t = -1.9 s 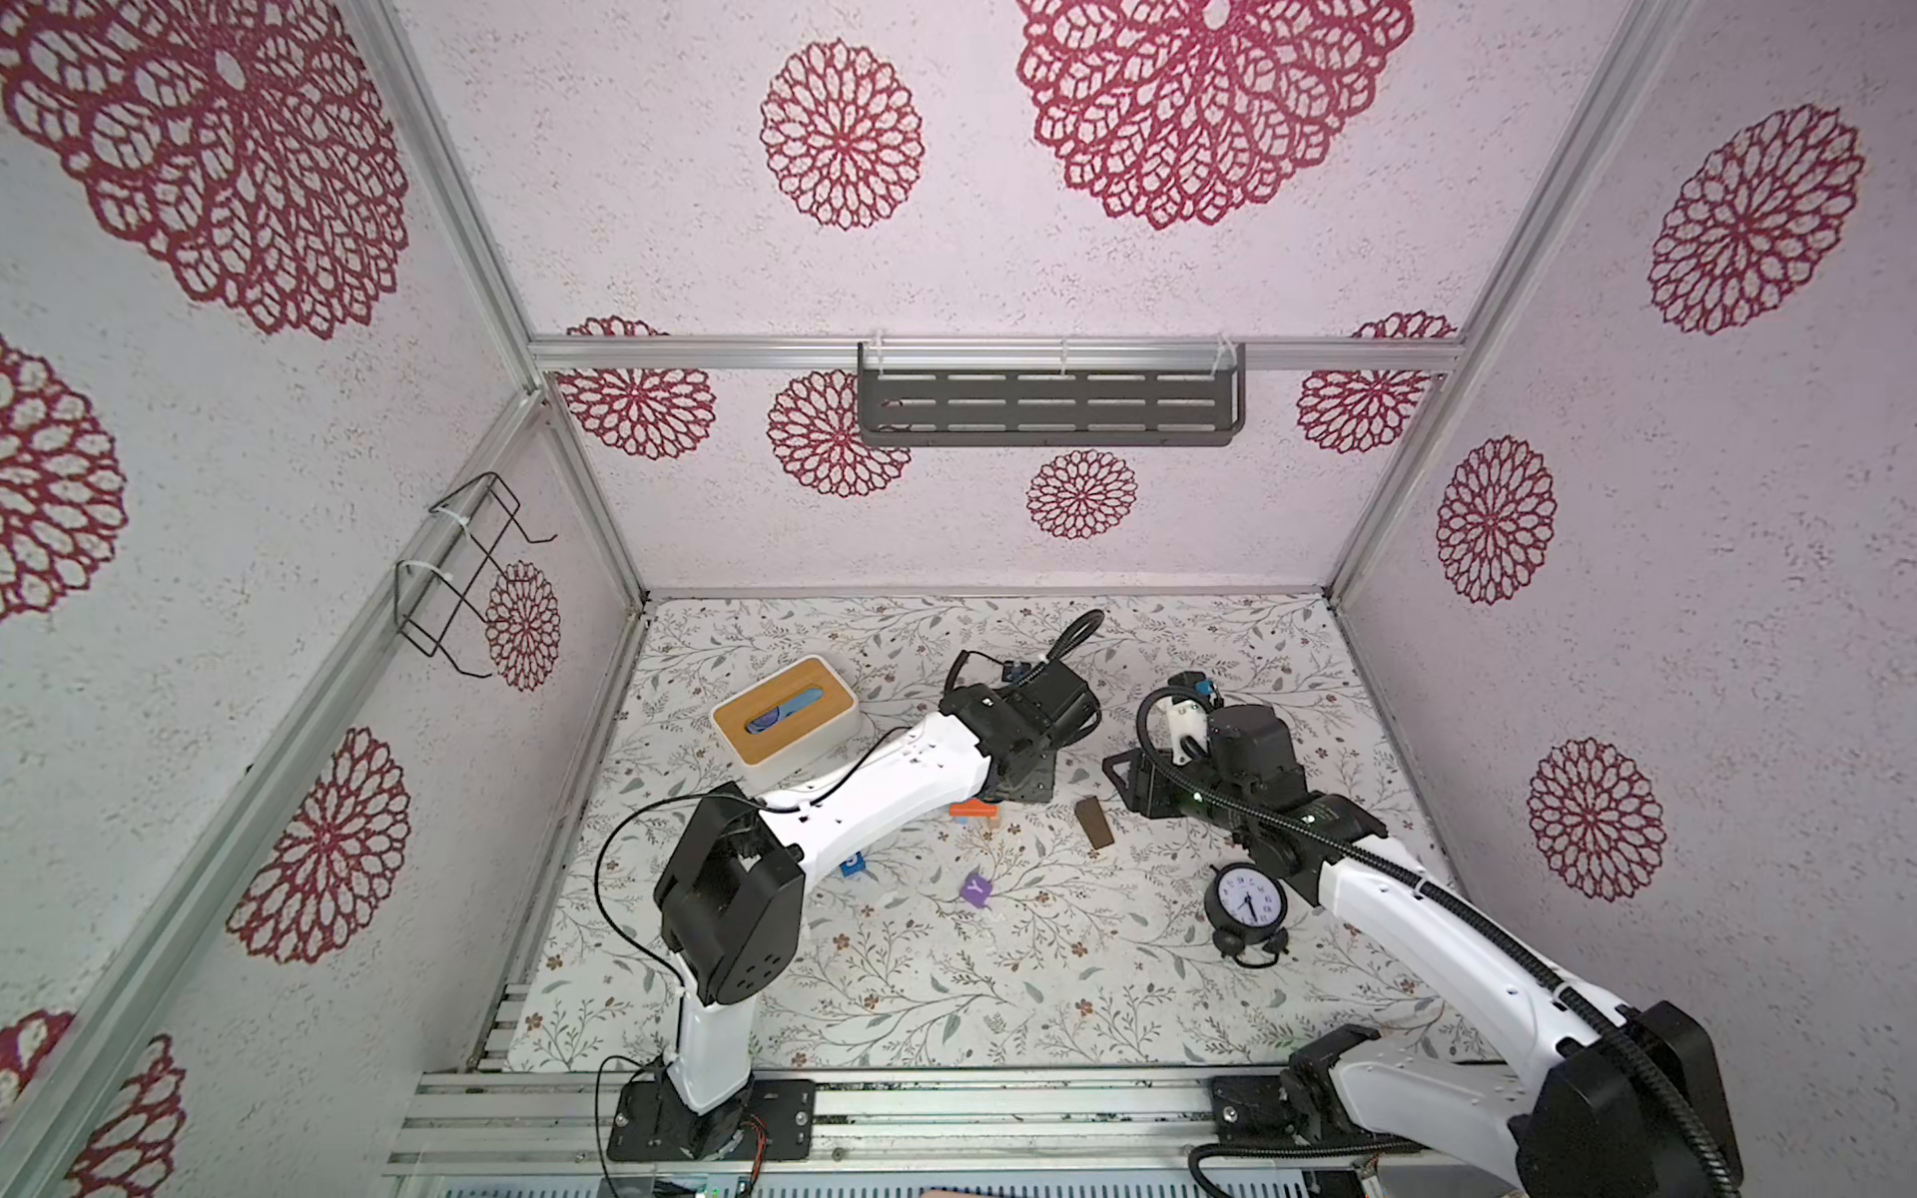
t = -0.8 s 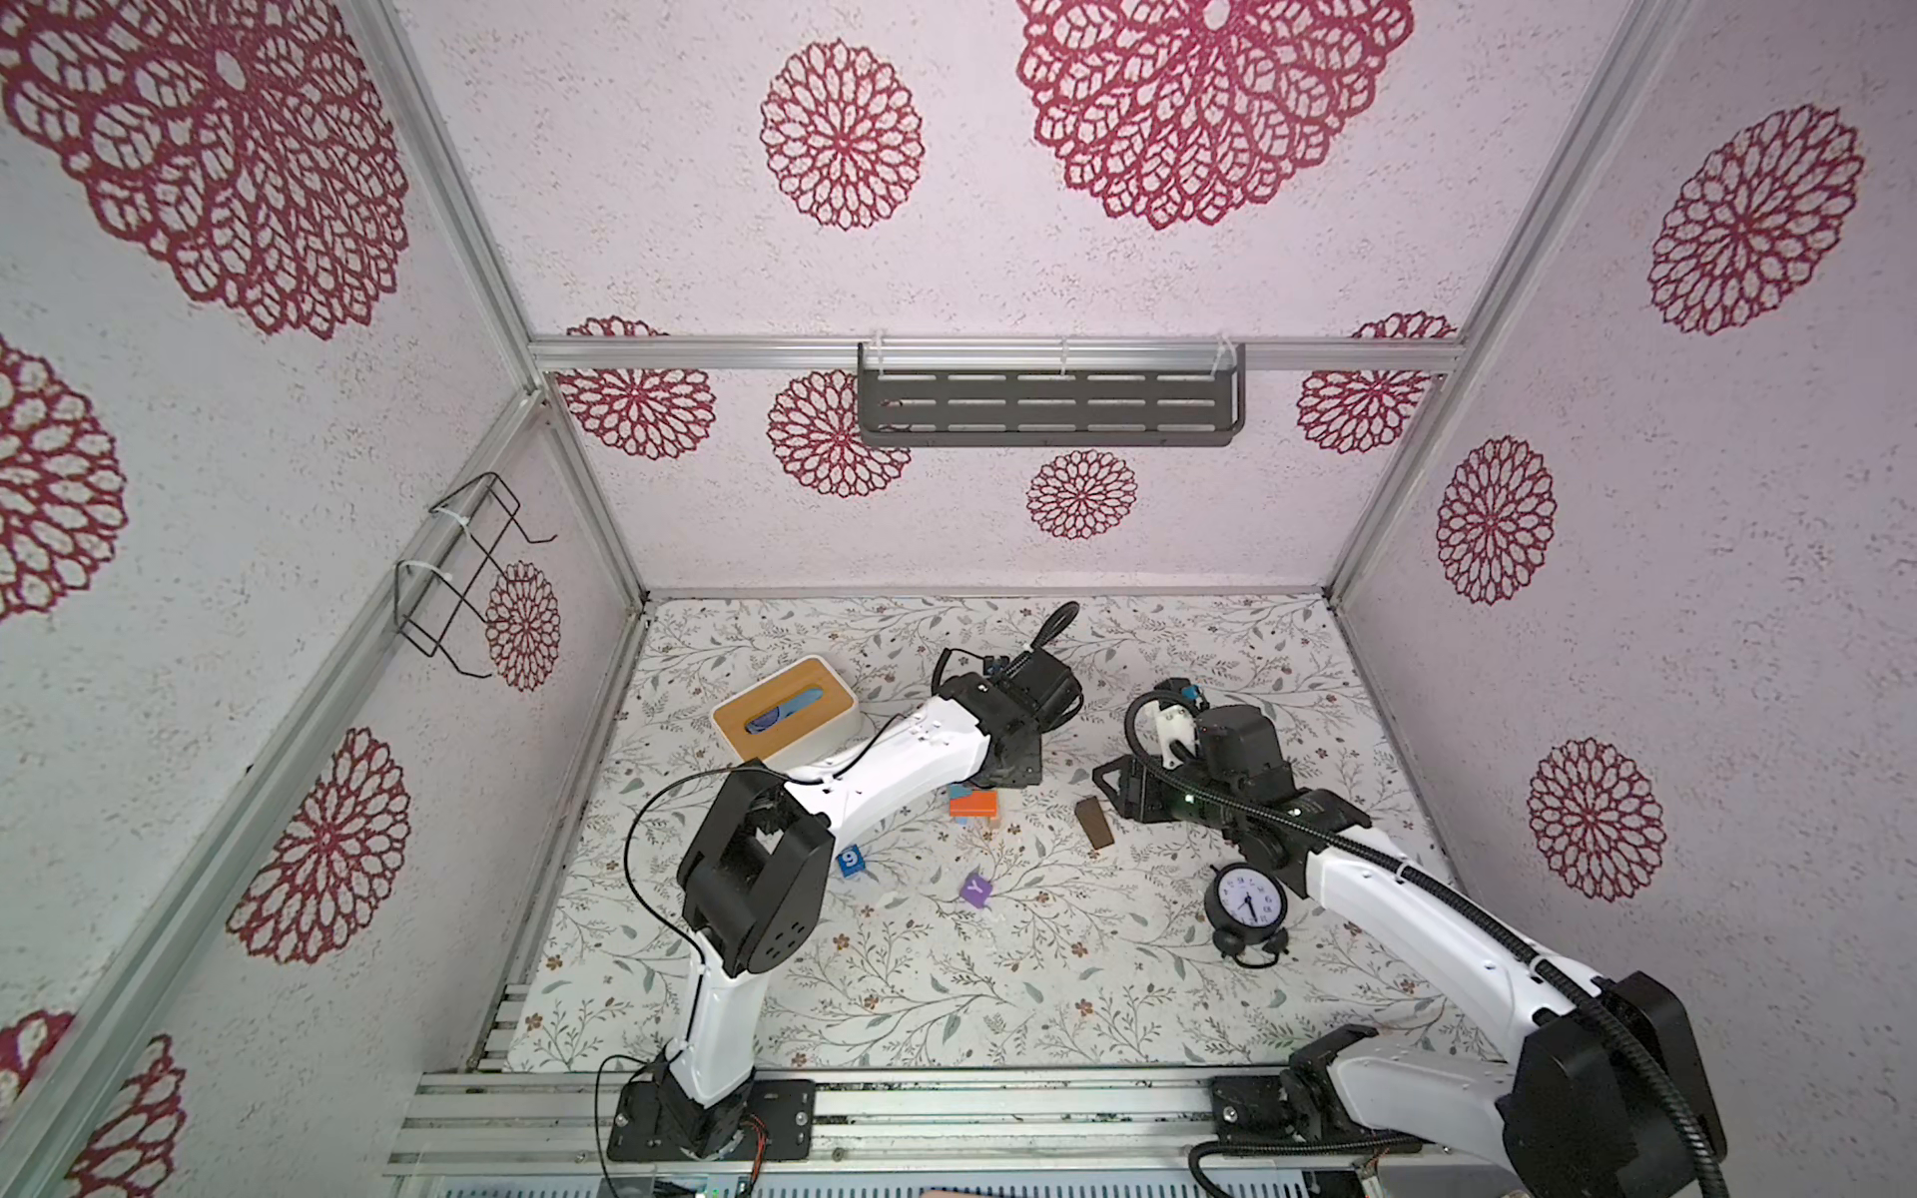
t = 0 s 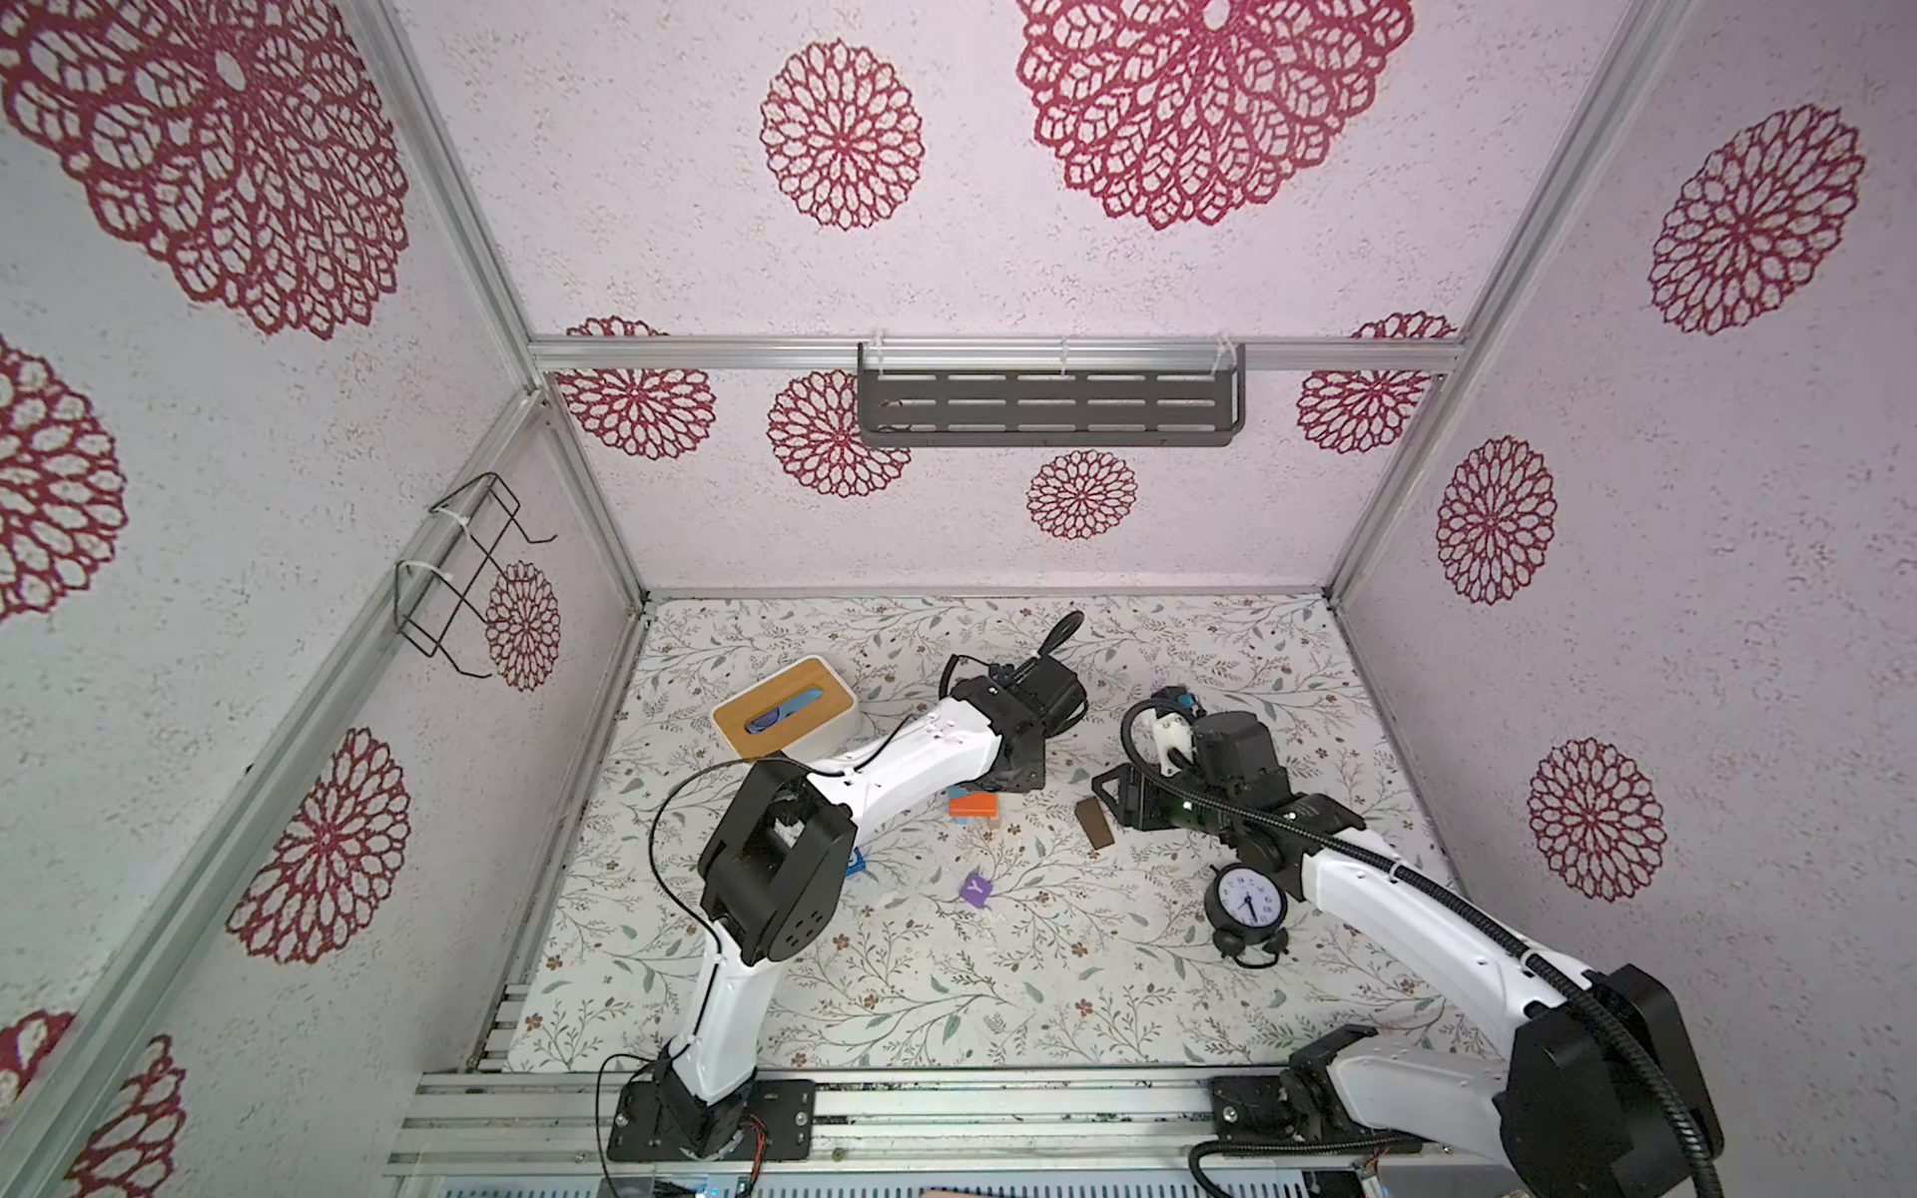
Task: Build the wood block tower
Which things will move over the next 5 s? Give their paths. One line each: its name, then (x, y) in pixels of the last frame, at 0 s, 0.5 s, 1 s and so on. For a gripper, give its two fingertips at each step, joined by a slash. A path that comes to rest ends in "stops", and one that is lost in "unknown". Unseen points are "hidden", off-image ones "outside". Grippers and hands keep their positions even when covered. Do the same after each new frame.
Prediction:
robot's left gripper: (983, 771)/(1007, 772) (981, 768)/(1006, 769) (979, 768)/(1006, 769) (978, 769)/(1005, 769) (975, 767)/(1005, 768) (972, 757)/(1018, 758) (944, 731)/(955, 730) (903, 789)/(906, 788) (916, 782)/(919, 781) (931, 782)/(934, 781) (938, 778)/(940, 778)
robot's right gripper: (1094, 785)/(1126, 783) (1091, 787)/(1123, 785) (1090, 785)/(1122, 783) (1089, 786)/(1121, 785) (1089, 787)/(1121, 785) (1089, 787)/(1122, 786) (1085, 778)/(1107, 778) (1062, 774)/(1069, 775) (1040, 773)/(1048, 774) (1034, 776)/(1039, 776) (1018, 768)/(1023, 769)

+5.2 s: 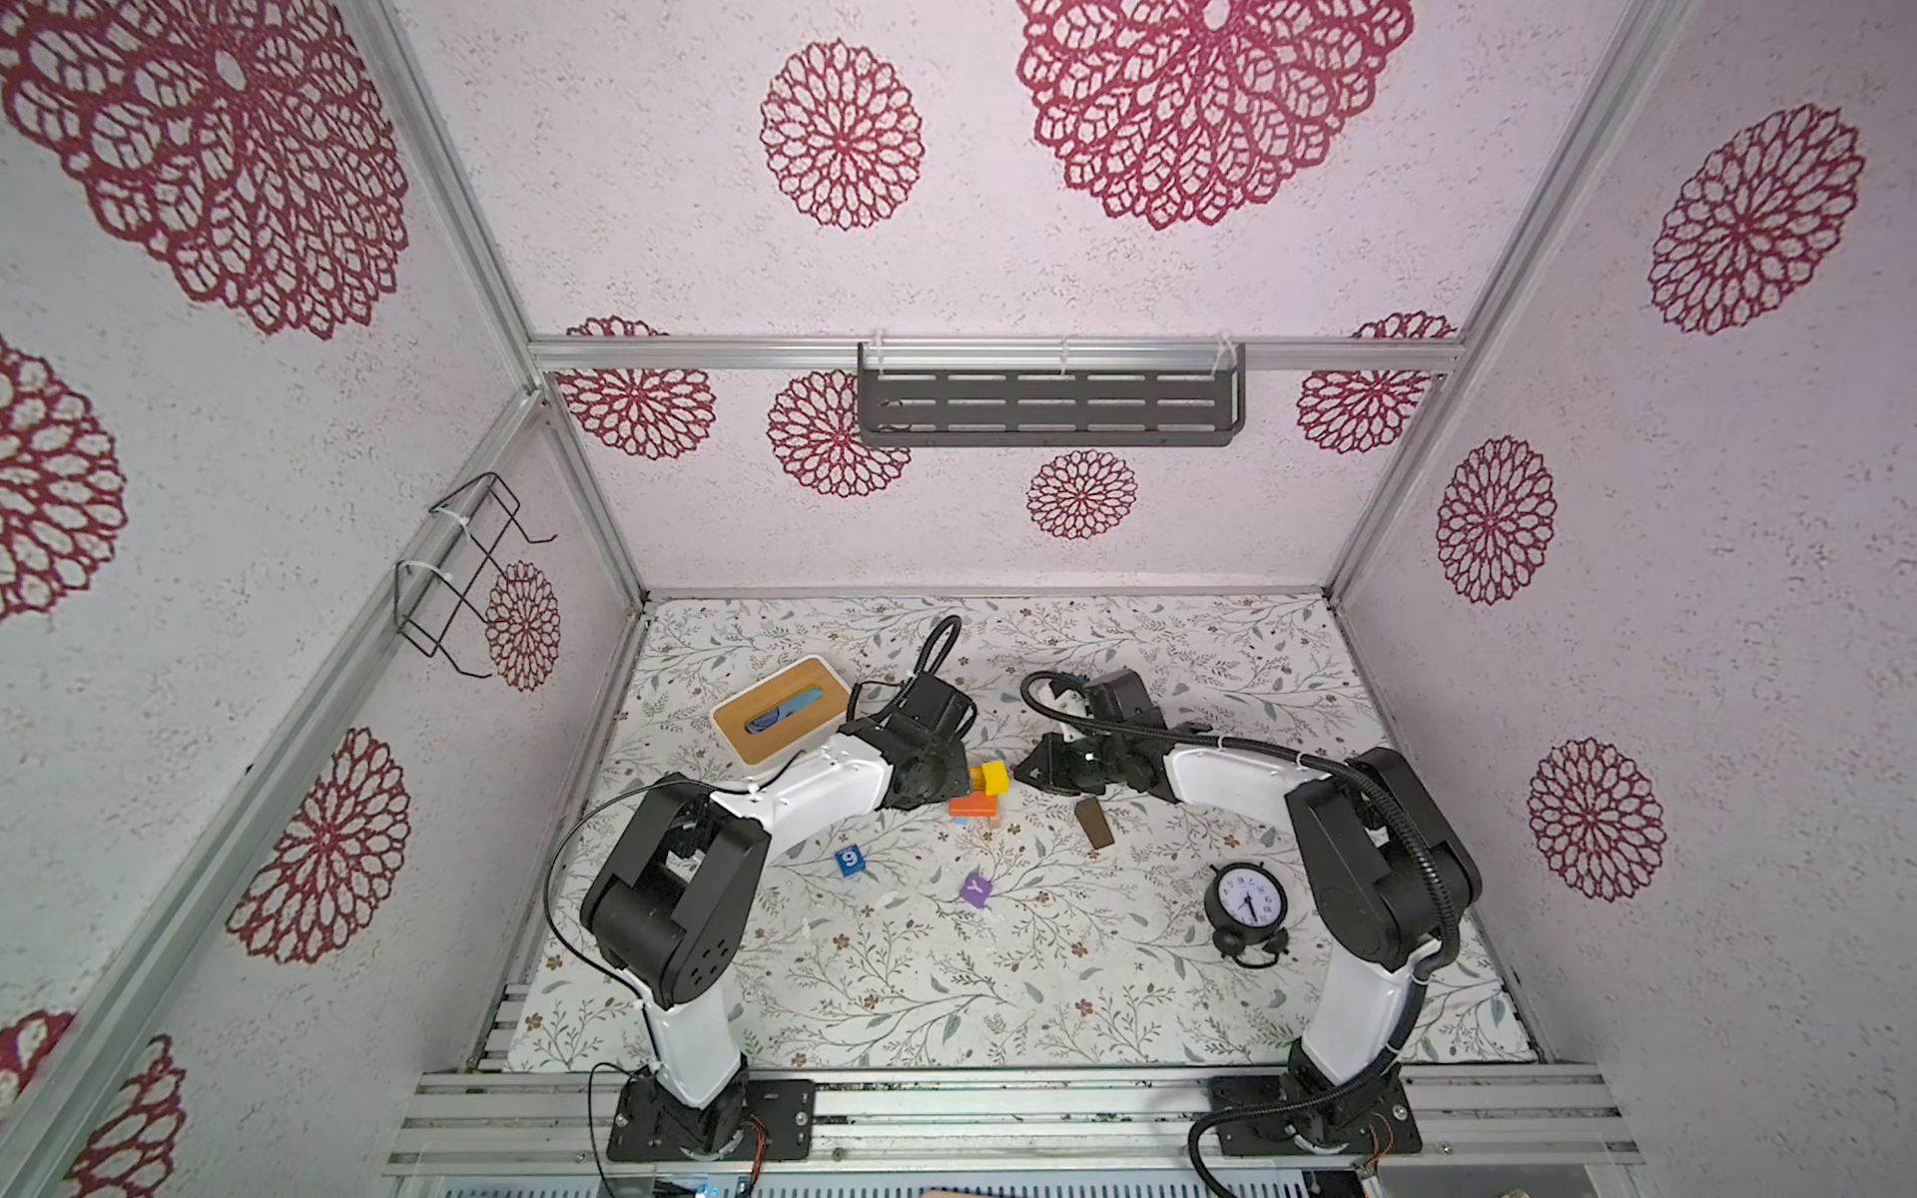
robot's left gripper: (939, 780)/(942, 779) (945, 777)/(947, 776) (946, 777)/(948, 777) (945, 777)/(948, 777) (943, 776)/(946, 776) (926, 757)/(936, 755) (847, 773)/(919, 759) (784, 810)/(867, 790) (762, 826)/(847, 805) stops
robot's right gripper: (1015, 774)/(1019, 774) (1005, 778)/(1010, 779) (1001, 779)/(1005, 779) (997, 772)/(1002, 772) (1000, 779)/(1007, 779) (1022, 771)/(1035, 770) (1027, 809)/(1055, 797) (986, 884)/(1017, 856) (974, 907)/(1004, 875) stops

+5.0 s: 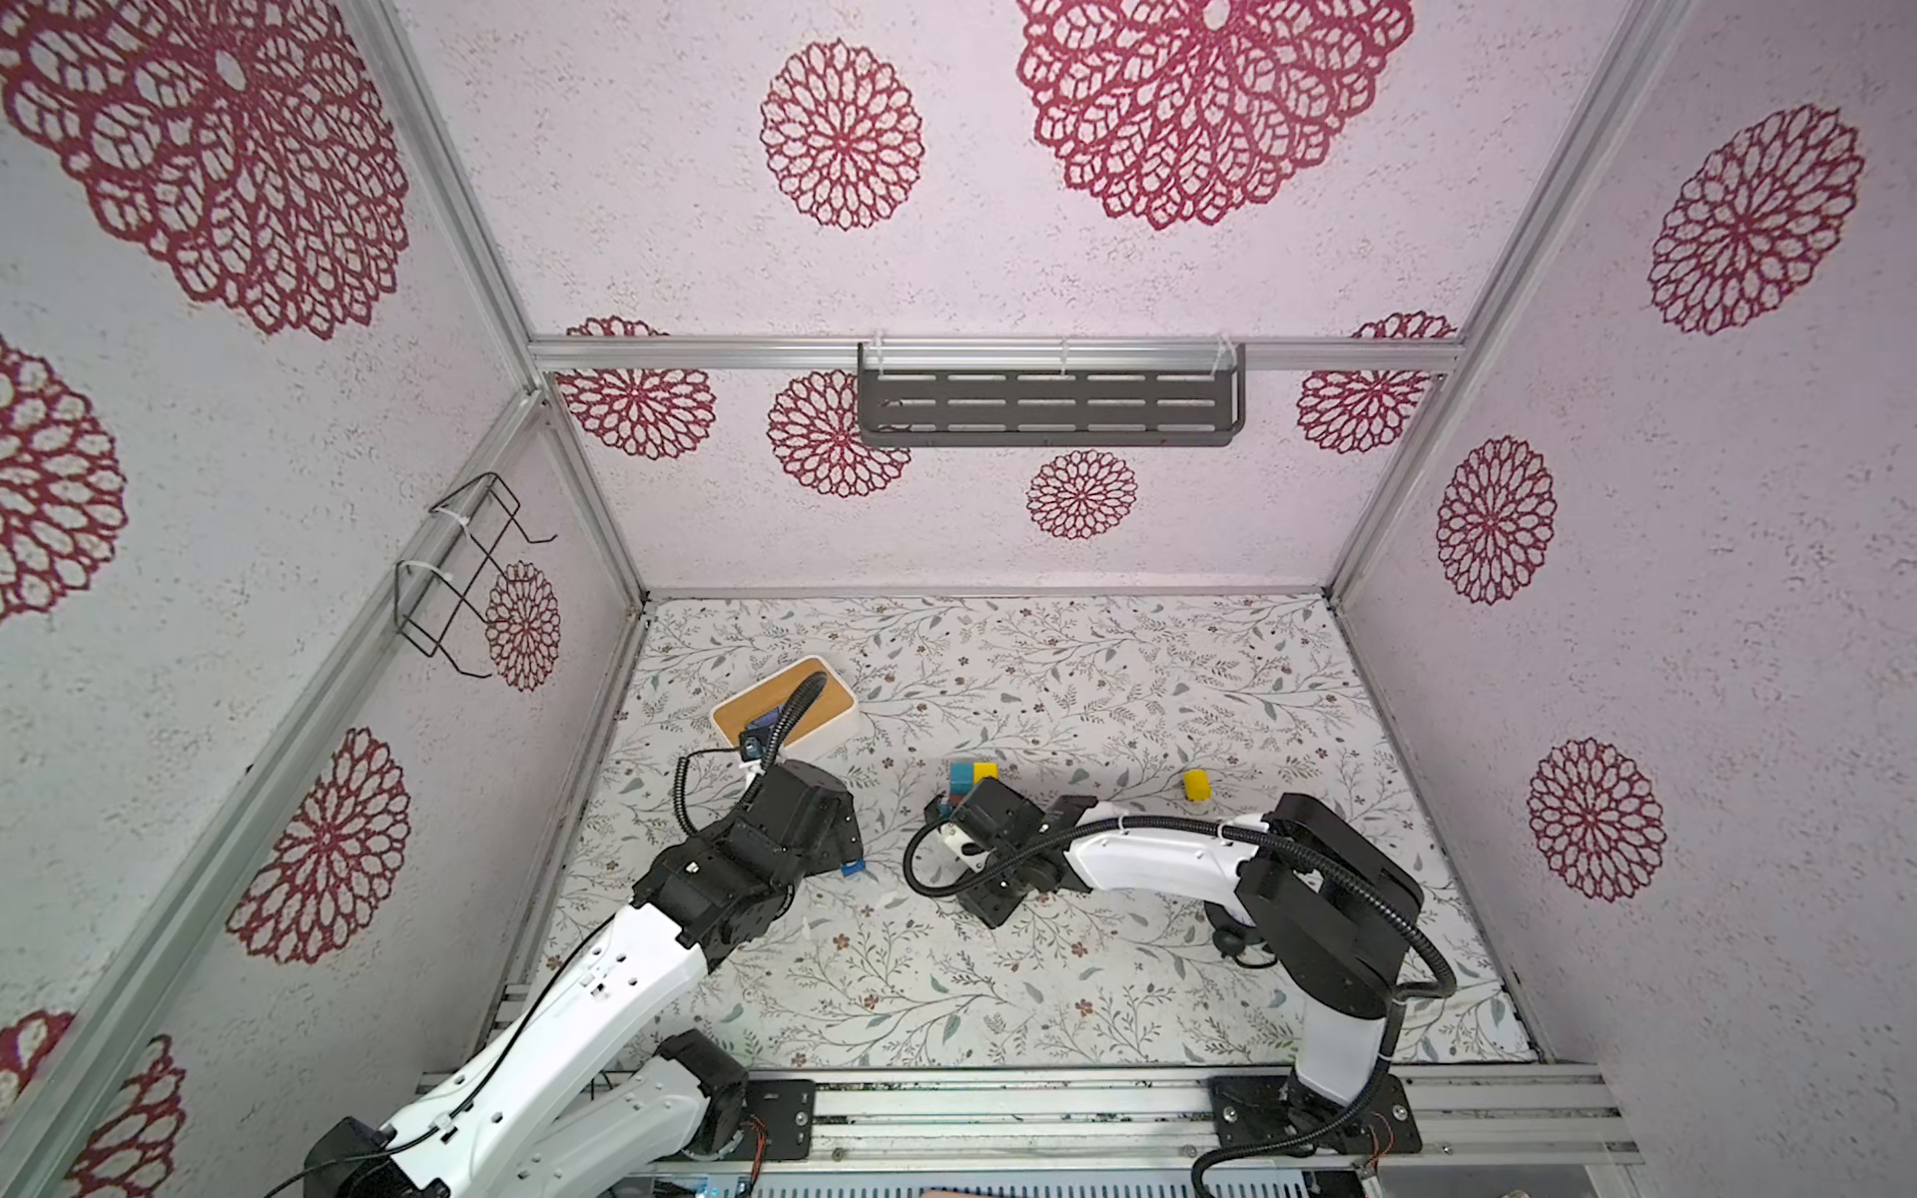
robot's right gripper: (964, 907)/(991, 877) (970, 898)/(987, 878) (961, 866)/(980, 847) (950, 794)/(974, 782) (966, 760)/(989, 755) (960, 772)/(984, 770) stops

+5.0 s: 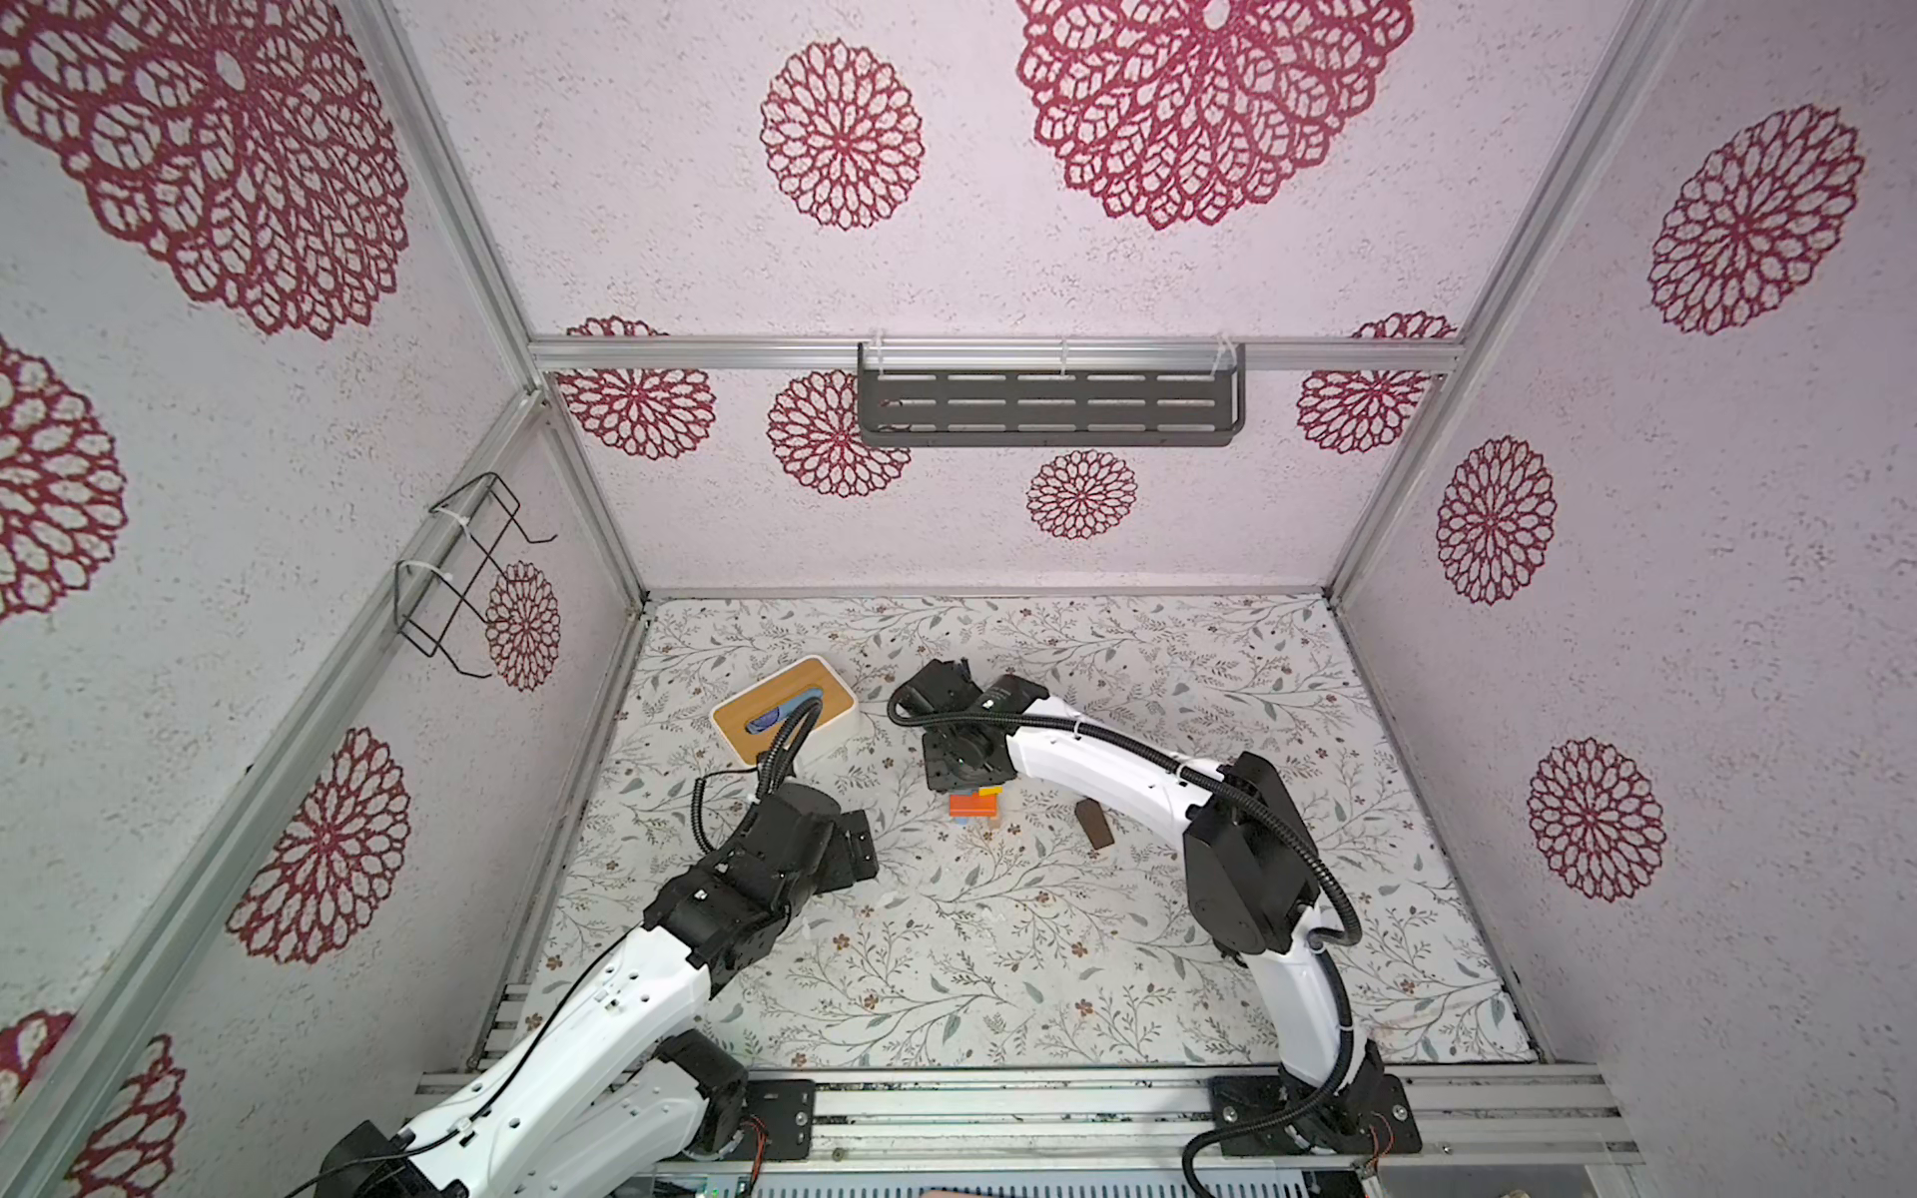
blue cube with white number: hidden hidden (851, 863) (851, 863) hidden hidden hidden hidden hidden hidden (1057, 848)
robot's left gripper: (788, 845)/(866, 827) (788, 846)/(866, 828) (801, 852)/(834, 842) (805, 853)/(851, 839) (818, 858)/(865, 843) (832, 861)/(866, 850) (858, 861)/(884, 855) (976, 844)/(1002, 845) (1037, 845)/(1062, 846) (1028, 837)/(1085, 840) (976, 796)/(1058, 793)
robot's right gripper: (947, 768)/(977, 764) (948, 766)/(980, 760) (991, 741)/(1017, 737) (1044, 762)/(1076, 759) (1065, 764)/(1099, 762) (1072, 766)/(1105, 764) (1079, 766)/(1113, 765) (1134, 768)/(1180, 774) (1164, 783)/(1227, 799) (1182, 790)/(1230, 806) (1145, 807)/(1189, 815)

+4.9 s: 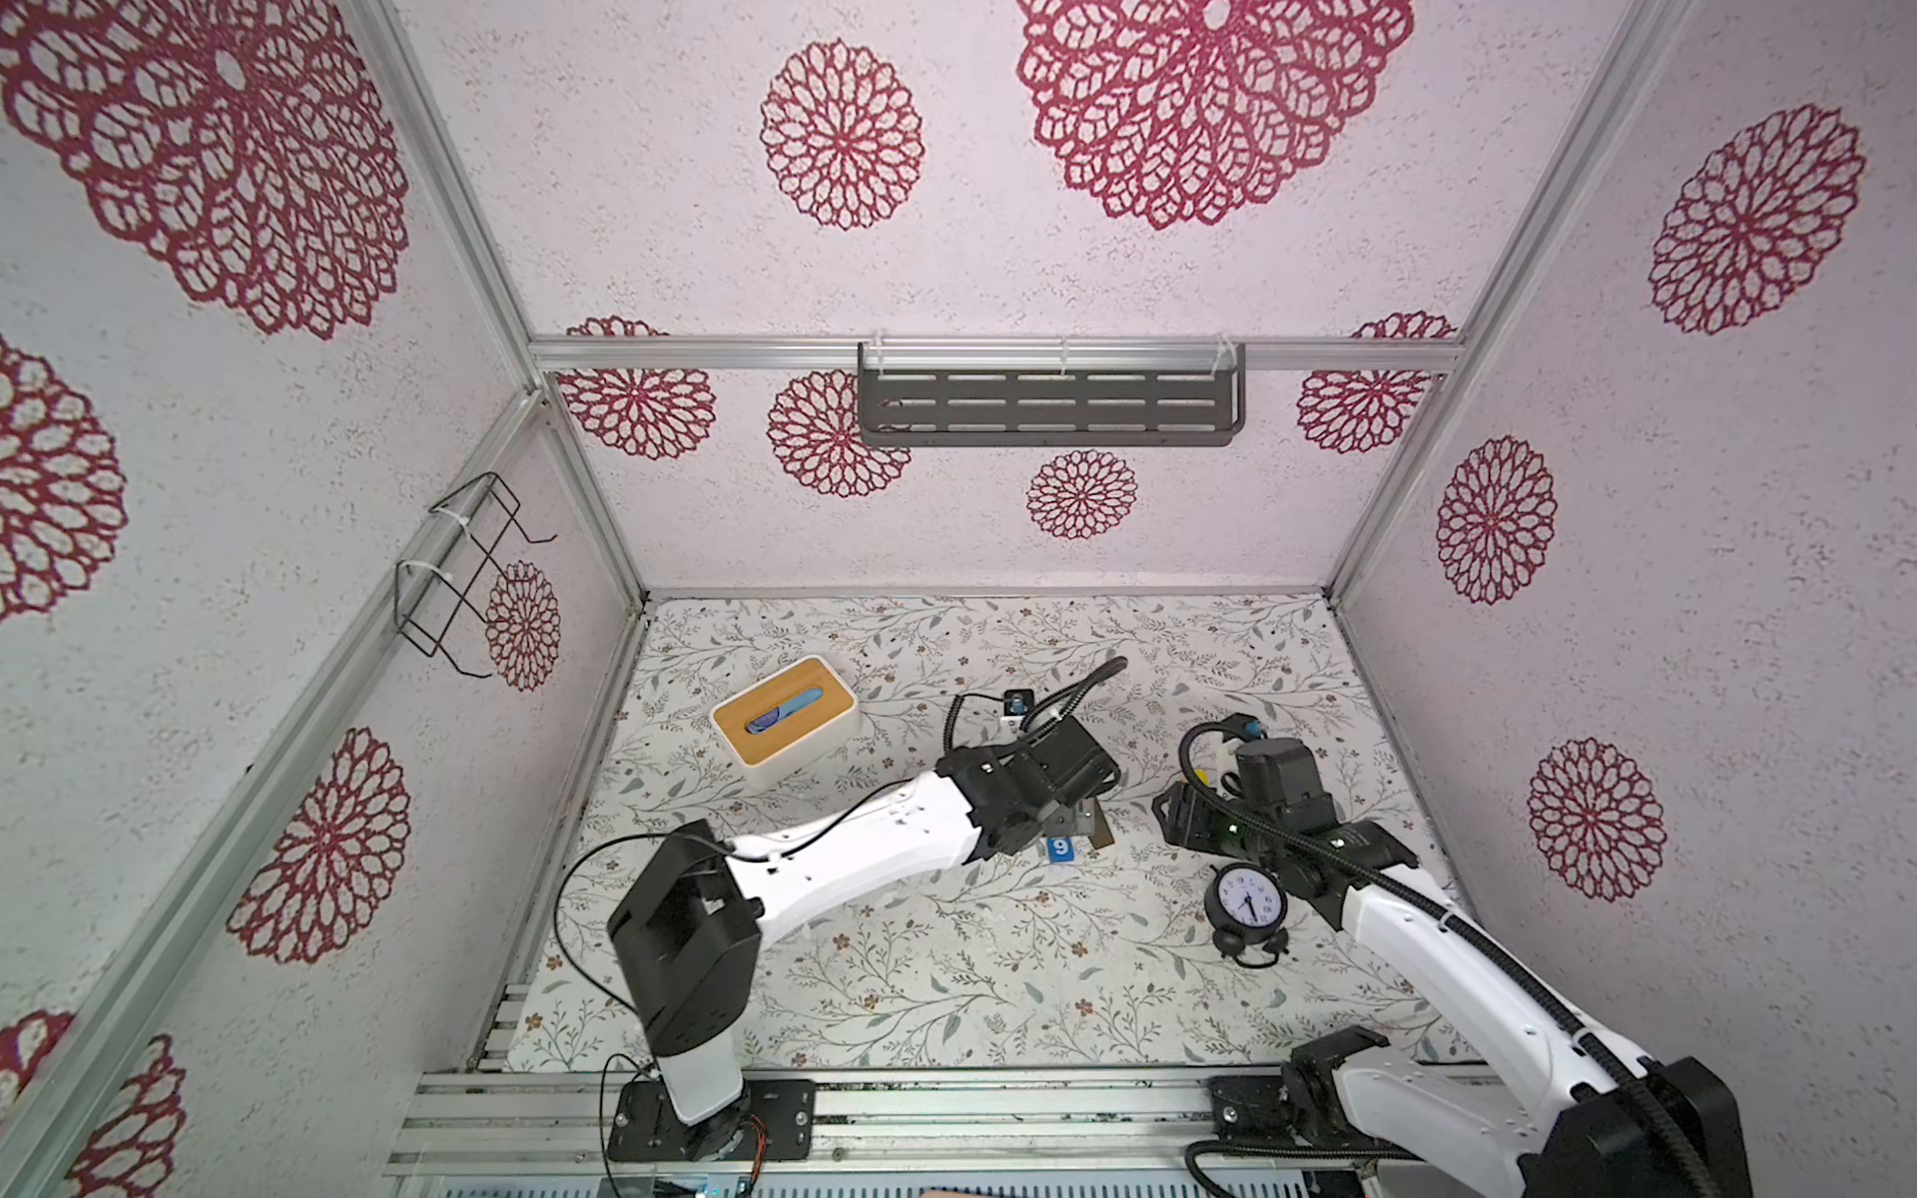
robot's left gripper: (988, 797)/(1070, 794) (863, 822)/(945, 808) (811, 854)/(889, 831) (812, 860)/(888, 835) stops
robot's right gripper: (1154, 806)/(1200, 815) (1097, 805)/(1131, 808) (1049, 831)/(1091, 828) (1040, 845)/(1080, 840) (1046, 849)/(1071, 846) (1035, 820)/(1057, 817) (1003, 773)/(1025, 768) (995, 769)/(1016, 764) (989, 769)/(1010, 765) stops

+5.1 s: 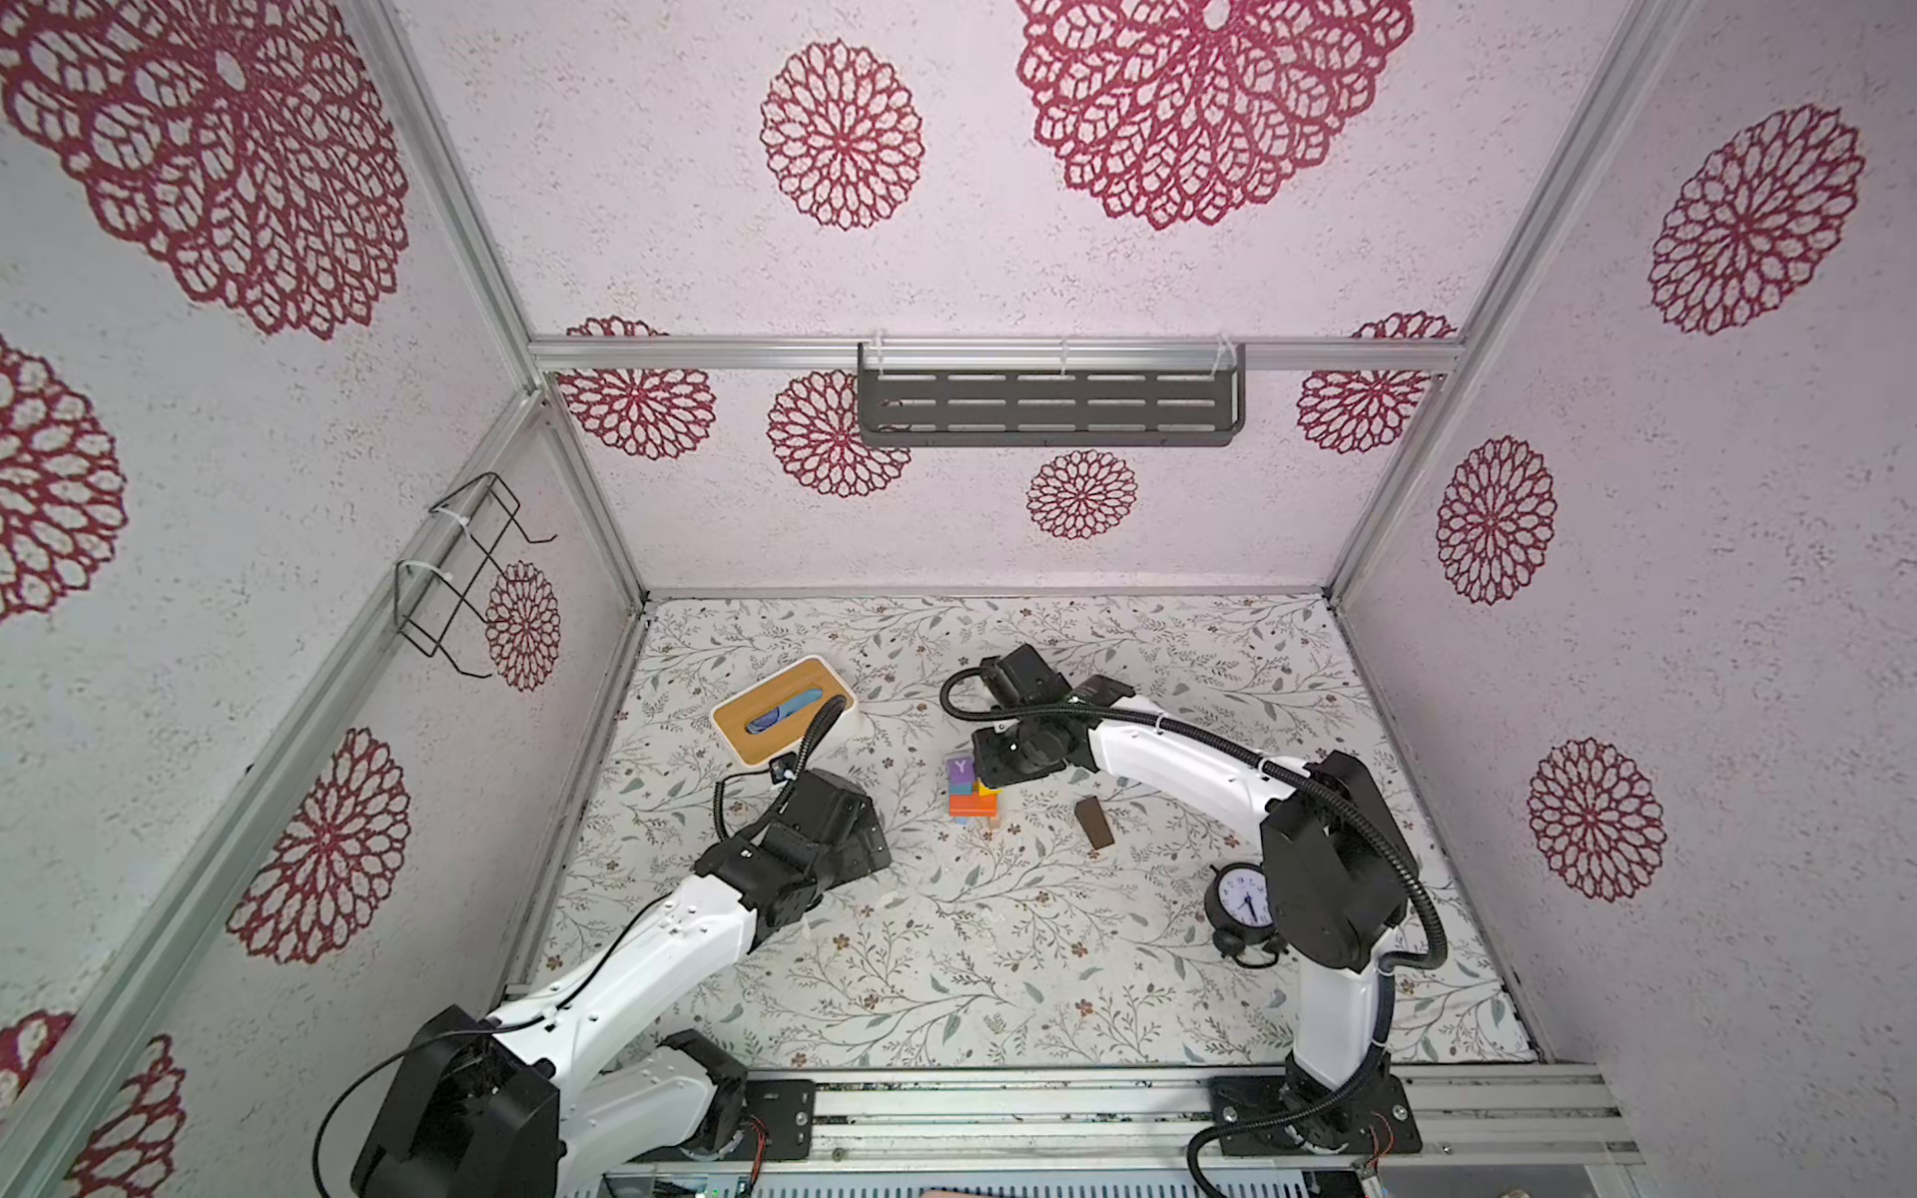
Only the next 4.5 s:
robot's left gripper: (800, 862)/(874, 833) (800, 861)/(873, 833) (797, 861)/(871, 832) (804, 840)/(875, 815) (866, 807)/(869, 806) (914, 783)/(916, 782) (931, 782)/(934, 781) stops
robot's right gripper: (979, 768)/(1000, 764) (977, 770)/(1001, 765) (974, 767)/(1002, 761) (980, 754)/(1001, 749) (1047, 747)/(1049, 747) (1029, 753)/(1030, 753) (1019, 765)/(1021, 765) (1008, 773)/(1009, 773) stops

